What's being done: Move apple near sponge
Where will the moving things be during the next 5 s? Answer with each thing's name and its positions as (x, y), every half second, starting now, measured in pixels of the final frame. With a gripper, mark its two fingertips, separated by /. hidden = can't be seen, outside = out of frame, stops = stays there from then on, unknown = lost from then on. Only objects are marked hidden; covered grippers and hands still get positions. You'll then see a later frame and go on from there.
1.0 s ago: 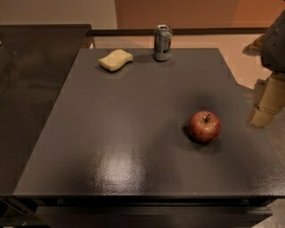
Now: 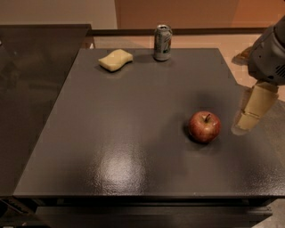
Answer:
red apple: (204, 127) (204, 127) (204, 127) (204, 127) (204, 127) (204, 127) (201, 118) (196, 105) (191, 91) (182, 81) (172, 73)
robot gripper: (236, 132)/(233, 61) (228, 141)/(224, 71) (219, 149)/(215, 81) (213, 152)/(209, 91) (208, 154)/(203, 101) (203, 146)/(200, 110) (198, 134)/(196, 105) (192, 120)/(192, 93) (187, 106)/(188, 80) (178, 95)/(181, 71) (169, 87)/(172, 63)

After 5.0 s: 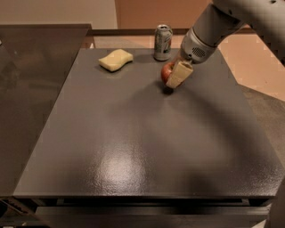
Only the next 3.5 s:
red apple: (172, 73) (164, 68) (155, 64) (149, 63) (142, 62) (136, 63) (133, 63) (132, 64)
robot gripper: (169, 87)/(172, 63) (160, 81)/(163, 59) (152, 76)/(155, 56) (146, 75)/(149, 55) (139, 74)/(142, 54) (134, 74)/(136, 55) (131, 75)/(134, 55) (130, 76)/(133, 56)

